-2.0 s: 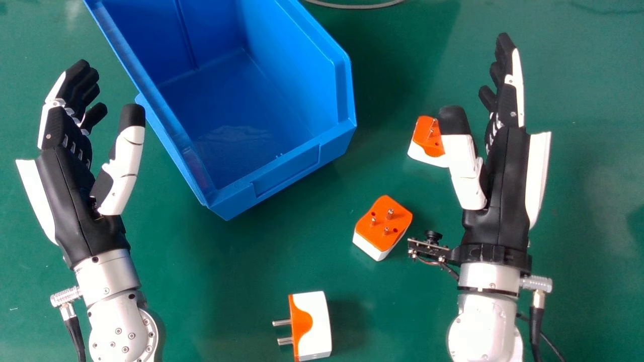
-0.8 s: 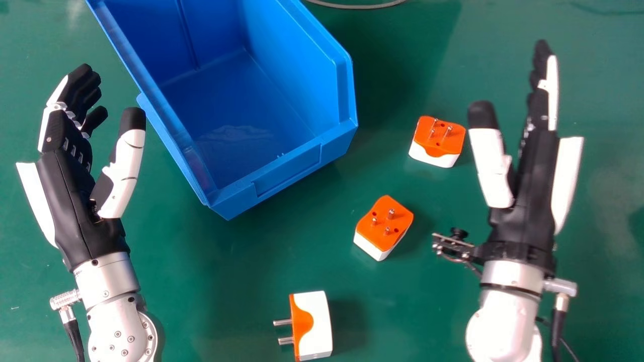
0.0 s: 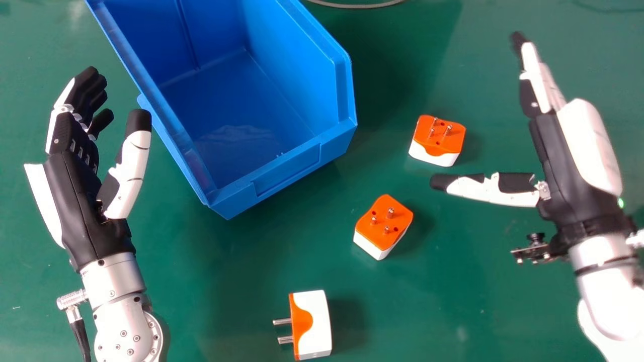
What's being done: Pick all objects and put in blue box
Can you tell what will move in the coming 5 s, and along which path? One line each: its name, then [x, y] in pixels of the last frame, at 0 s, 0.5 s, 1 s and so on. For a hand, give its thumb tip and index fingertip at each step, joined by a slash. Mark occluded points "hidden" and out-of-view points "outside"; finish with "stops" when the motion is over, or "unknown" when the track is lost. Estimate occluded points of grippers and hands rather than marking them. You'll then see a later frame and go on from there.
orange and white plug adapter: [437, 141] [437, 141] [437, 141] [437, 141] [437, 141] [437, 141] [437, 143] [437, 147] [438, 151] [437, 135] [424, 110]
left robot hand: [140, 114]/[93, 70] [146, 105]/[98, 61] [145, 104]/[95, 60] [143, 103]/[93, 59] [142, 102]/[91, 58] [141, 101]/[89, 57] [141, 100]/[89, 55] [142, 98]/[90, 53] stops
right robot hand: [434, 182]/[516, 35] [452, 214]/[465, 71] [452, 208]/[452, 79] [453, 201]/[439, 86] [454, 195]/[426, 94] [453, 197]/[414, 101] [451, 196]/[407, 109] [448, 191]/[409, 119] [445, 186]/[411, 128] [443, 164]/[416, 111] [428, 138]/[408, 82]

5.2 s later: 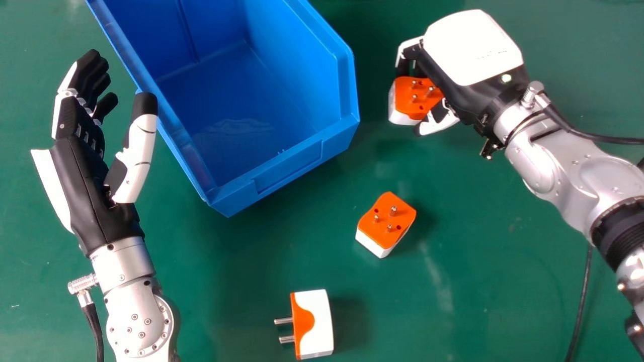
orange and white plug adapter: [416, 102] [395, 87] [388, 68] [392, 22] [328, 24] [267, 61] [245, 93] [252, 115] [260, 98] [236, 95] [212, 93]
left robot hand: [146, 97]/[95, 53] [144, 98]/[92, 54] [142, 98]/[89, 53] [142, 98]/[89, 52] [143, 96]/[89, 50] [141, 93]/[86, 47] [139, 92]/[85, 47] [138, 93]/[85, 47] [136, 93]/[82, 47] [137, 97]/[83, 51] [137, 102]/[84, 55]
right robot hand: [419, 130]/[401, 72] [397, 121]/[377, 55] [387, 105]/[365, 40] [385, 64]/[365, 0] [326, 68]/[299, 0] [273, 100]/[237, 29] [255, 126]/[216, 64] [262, 143]/[224, 90] [275, 124]/[236, 73] [301, 162]/[279, 65] [327, 200]/[322, 57]

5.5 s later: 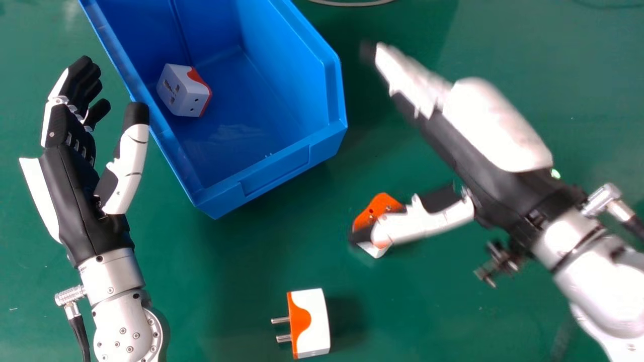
right robot hand: [353, 238]/[364, 48] [365, 277]/[359, 127] [361, 305]/[344, 182] [347, 310]/[326, 195] [355, 304]/[332, 196] [373, 297]/[346, 193] [380, 295]/[347, 190] [384, 288]/[345, 190] [387, 281]/[343, 189] [396, 278]/[353, 190] [384, 248]/[354, 180]

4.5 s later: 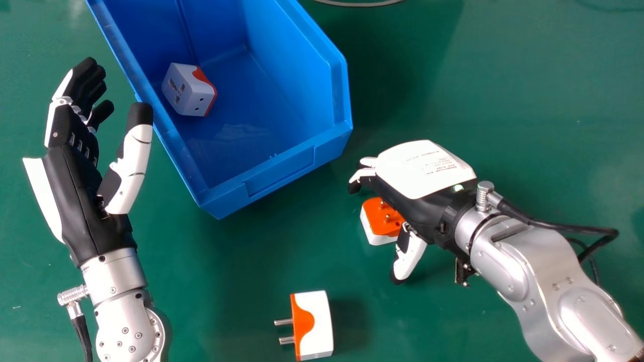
orange and white plug adapter: [388, 219] [388, 219] [386, 215] [387, 213] [393, 183] [379, 127] [320, 89] [281, 74] [271, 95] [262, 116] [270, 120]
left robot hand: [142, 106]/[91, 60] [142, 100]/[89, 53] [142, 99]/[89, 52] [142, 99]/[89, 52] [142, 100]/[89, 53] [142, 100]/[90, 54] [141, 98]/[89, 52] [142, 94]/[89, 49] [143, 89]/[90, 44] [145, 83]/[91, 38] [144, 83]/[91, 38]
right robot hand: [396, 278]/[353, 190] [384, 248]/[354, 180] [374, 241]/[355, 185] [374, 239]/[358, 185] [378, 211]/[368, 154] [361, 162]/[355, 96] [305, 129]/[293, 53] [271, 115]/[253, 38] [269, 130]/[246, 65] [268, 145]/[238, 93] [279, 135]/[233, 65]

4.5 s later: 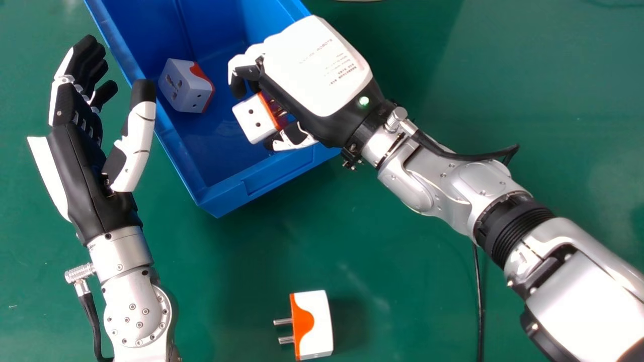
orange and white plug adapter: [262, 116] [270, 120] stops
left robot hand: [145, 83]/[91, 38] [144, 83]/[91, 38] [142, 90]/[89, 45] [141, 99]/[88, 52] [140, 104]/[88, 57] [141, 104]/[91, 56] [141, 100]/[91, 52] [142, 96]/[91, 48] [142, 93]/[91, 44] stops
right robot hand: [268, 145]/[238, 93] [279, 135]/[233, 65] [282, 136]/[259, 30] [294, 156]/[298, 4] [343, 244]/[343, 51] [362, 317]/[345, 187] [353, 333]/[323, 218] [344, 349]/[302, 248] [335, 361]/[282, 273] [323, 361]/[267, 273] [314, 361]/[255, 274]

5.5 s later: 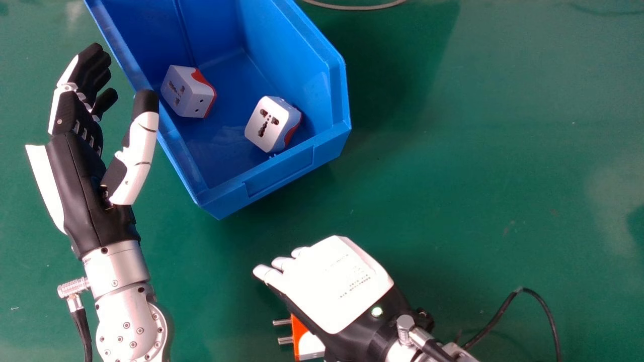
orange and white plug adapter: [309, 325] [305, 327] [301, 330] [296, 319] [291, 299] [285, 279] [282, 268] [304, 209] [280, 161] [257, 112] [243, 83]
left robot hand: [146, 94]/[97, 46] [146, 92]/[96, 44] [146, 91]/[96, 42] [146, 89]/[95, 39] [146, 86]/[95, 36] [146, 82]/[95, 32] stops
right robot hand: [314, 361]/[257, 275] [305, 361]/[255, 288] [295, 361]/[253, 302] [284, 354]/[252, 297] [272, 341]/[251, 278] [260, 328]/[251, 259] [256, 319]/[249, 248] [272, 257]/[276, 191] [248, 212]/[247, 141] [224, 166]/[218, 91] [210, 139]/[201, 61]

